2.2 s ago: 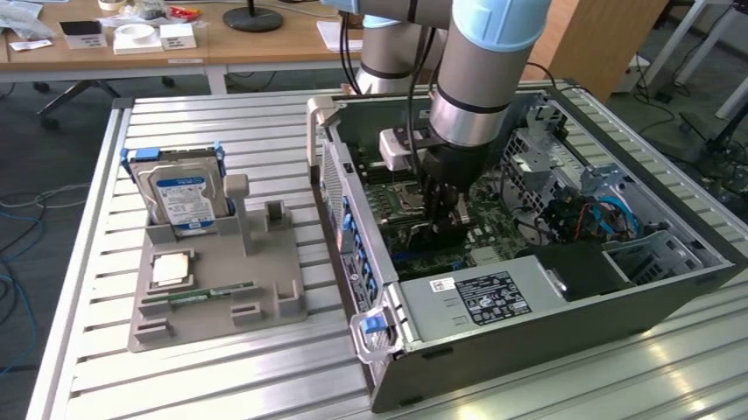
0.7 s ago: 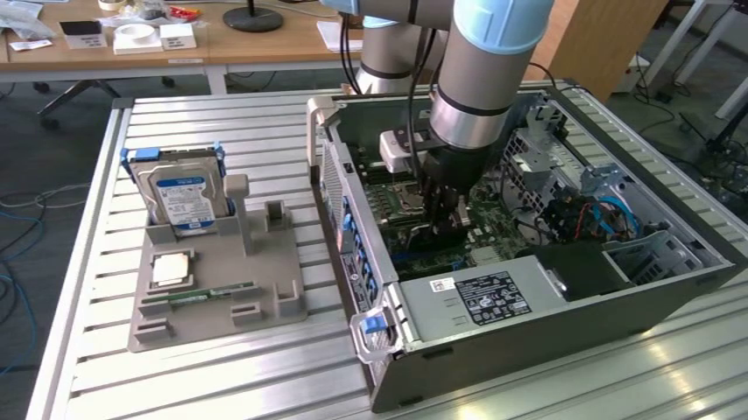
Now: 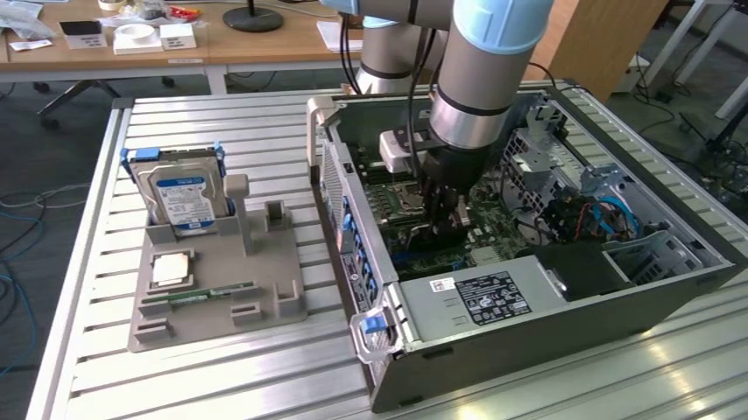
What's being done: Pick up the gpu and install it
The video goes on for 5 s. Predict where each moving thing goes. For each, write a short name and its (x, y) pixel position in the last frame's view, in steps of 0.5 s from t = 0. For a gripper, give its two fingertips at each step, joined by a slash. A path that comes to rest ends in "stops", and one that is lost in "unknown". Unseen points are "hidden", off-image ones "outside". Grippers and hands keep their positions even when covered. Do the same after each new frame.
gripper: (428, 228)/(432, 237) (427, 228)/(432, 237) (426, 228)/(430, 238) (426, 229)/(430, 238) (426, 229)/(430, 238) (425, 228)/(430, 238) (424, 225)/(432, 242) (425, 224)/(432, 241) (426, 220)/(433, 236) (428, 213)/(436, 230) (430, 206)/(438, 223)

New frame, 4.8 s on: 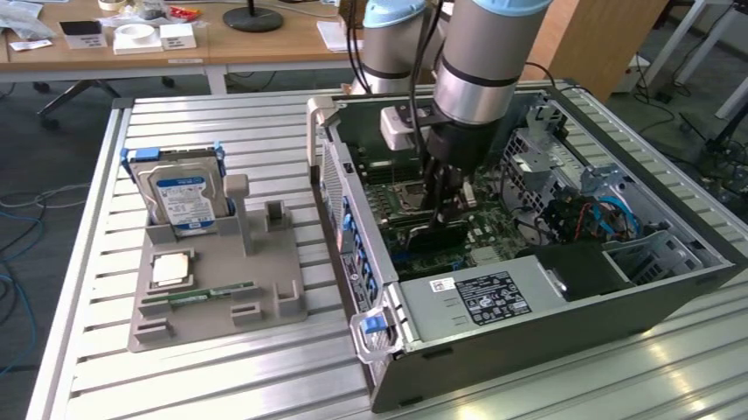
gripper: (429, 209)/(437, 226) (431, 202)/(439, 220) (431, 202)/(439, 219) (431, 201)/(440, 219) (432, 200)/(441, 217) (432, 200)/(441, 217) (432, 200)/(441, 217) (433, 201)/(440, 216) (435, 207)/(437, 211) stops

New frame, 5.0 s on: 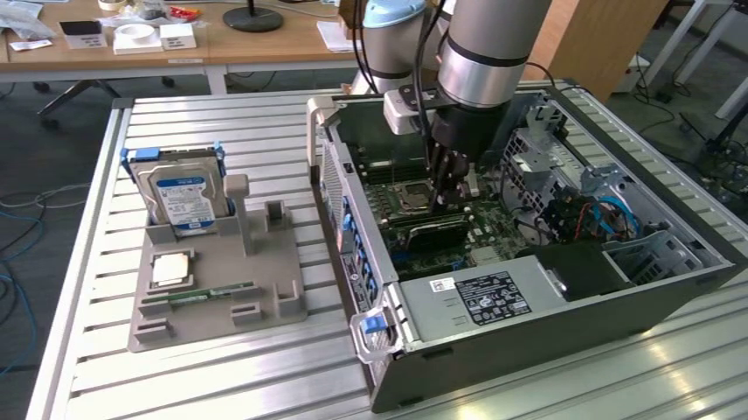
gripper: (436, 209)/(436, 209) (436, 208)/(436, 209) (435, 209)/(435, 209) (432, 210)/(432, 210) (432, 211)/(432, 211) (430, 215)/(431, 216) (430, 216)/(430, 216) stops

